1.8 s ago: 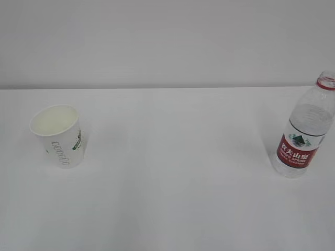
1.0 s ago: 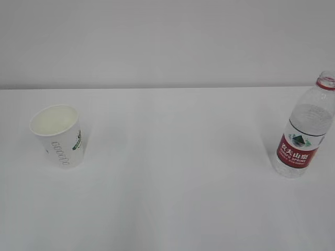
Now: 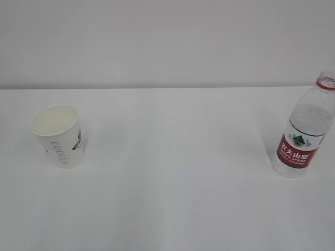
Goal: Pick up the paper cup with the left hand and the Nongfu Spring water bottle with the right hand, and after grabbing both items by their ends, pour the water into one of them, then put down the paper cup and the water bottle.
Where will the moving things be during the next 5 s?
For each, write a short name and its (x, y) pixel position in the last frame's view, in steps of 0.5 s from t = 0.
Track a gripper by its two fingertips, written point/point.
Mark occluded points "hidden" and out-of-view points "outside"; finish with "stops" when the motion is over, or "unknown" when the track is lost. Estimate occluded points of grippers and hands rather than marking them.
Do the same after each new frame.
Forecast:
robot's left gripper: outside outside outside outside outside outside outside outside outside/(1, 73) outside/(3, 98) outside/(18, 110)

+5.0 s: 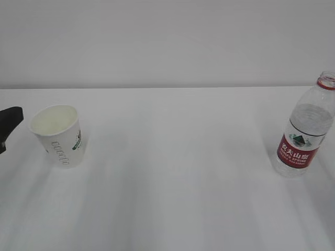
clear water bottle with red label: (306, 128) (306, 128) (306, 128) (306, 128) (306, 128) (306, 128) (306, 128) (306, 128) (306, 126) (305, 121) (303, 117)
robot's left gripper: outside/(17, 109) outside/(25, 124) (4, 140)/(29, 145) (11, 169)/(35, 174) (14, 170)/(38, 176) (16, 169)/(40, 175) (22, 160)/(49, 169) stops
robot's right gripper: outside (334, 119)/outside (316, 141)/outside (308, 153)/outside (315, 164)/outside (315, 166)/outside (306, 152)/outside (295, 155)/(325, 152) (290, 147)/(320, 144) (283, 136)/(311, 134) (280, 132)/(308, 130)

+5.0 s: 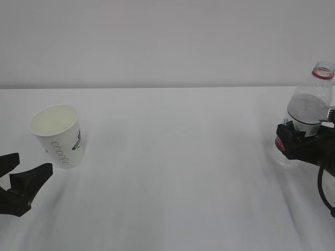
clear water bottle with red label: (303, 117) (302, 115) (302, 113) (301, 114) (301, 116) (307, 124) (320, 130) (328, 129) stops
robot's left gripper: (20, 159)/(47, 168) (20, 159)/(47, 167) (20, 159)/(47, 167) (20, 159)/(47, 167) (20, 159)/(47, 167) (20, 159)/(47, 167) (20, 159)/(47, 167) (20, 159)/(47, 167) (22, 163)/(46, 170) (35, 161)/(64, 169) (42, 156)/(71, 163)
robot's right gripper: (280, 131)/(308, 129) (280, 128)/(305, 126) (281, 128)/(303, 126) (282, 128)/(302, 126) (280, 129)/(298, 127) (286, 138)/(306, 137) (299, 144)/(320, 143) (309, 142)/(331, 141) stops

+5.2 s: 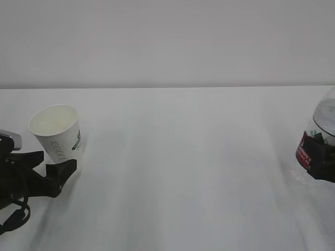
white paper cup: (58, 136) (58, 136) (58, 136) (59, 135) (60, 134) (60, 133) (69, 137) (81, 143) (108, 142) (143, 139) (172, 149)
robot's left gripper: (44, 157)/(73, 164) (45, 152)/(74, 157) (52, 150)/(80, 155) (56, 138)/(83, 143) (58, 137)/(83, 141) (59, 136)/(81, 140) (71, 139)/(91, 145) (85, 145)/(103, 153) (108, 145)/(124, 157) (149, 137)/(165, 151) (187, 144)/(203, 164)
robot's right gripper: (307, 143)/(329, 141) (306, 143)/(328, 141) (306, 143)/(328, 142) (306, 143)/(328, 142) (306, 143)/(328, 142) (306, 143)/(328, 142) (306, 144)/(328, 141) (306, 144)/(328, 141) (306, 149)/(328, 146) (307, 150)/(329, 147) (316, 141)/outside

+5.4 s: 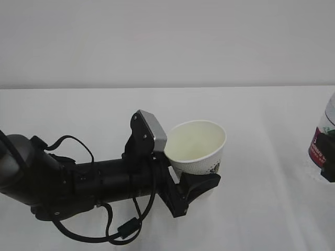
white paper cup: (196, 156) (207, 162) (225, 167) (244, 177) (252, 181) (257, 187) (262, 190) (267, 184) (282, 188) stops
clear water bottle with red label: (334, 130) (334, 141) (334, 151) (332, 160) (333, 169) hidden hidden hidden hidden hidden hidden
robot's left gripper: (198, 155)/(215, 177) (206, 161)/(223, 185) (226, 164)/(245, 190) (243, 173)/(263, 202) (252, 179)/(273, 208) (251, 185)/(272, 214) (258, 184)/(278, 214) (261, 183)/(282, 212) (279, 185)/(301, 216) (275, 187)/(296, 218) (274, 185)/(296, 215)
robot's right gripper: (319, 139)/outside (325, 140)/outside (334, 138)/outside outside outside stops

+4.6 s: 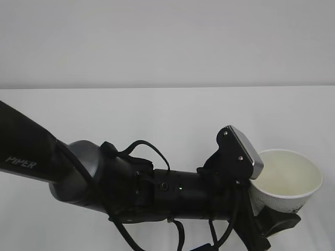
clear water bottle with red label: hidden hidden (334, 112) (334, 118) (334, 124) (334, 129) (334, 132) (334, 135) (334, 137) (334, 135) (334, 132)

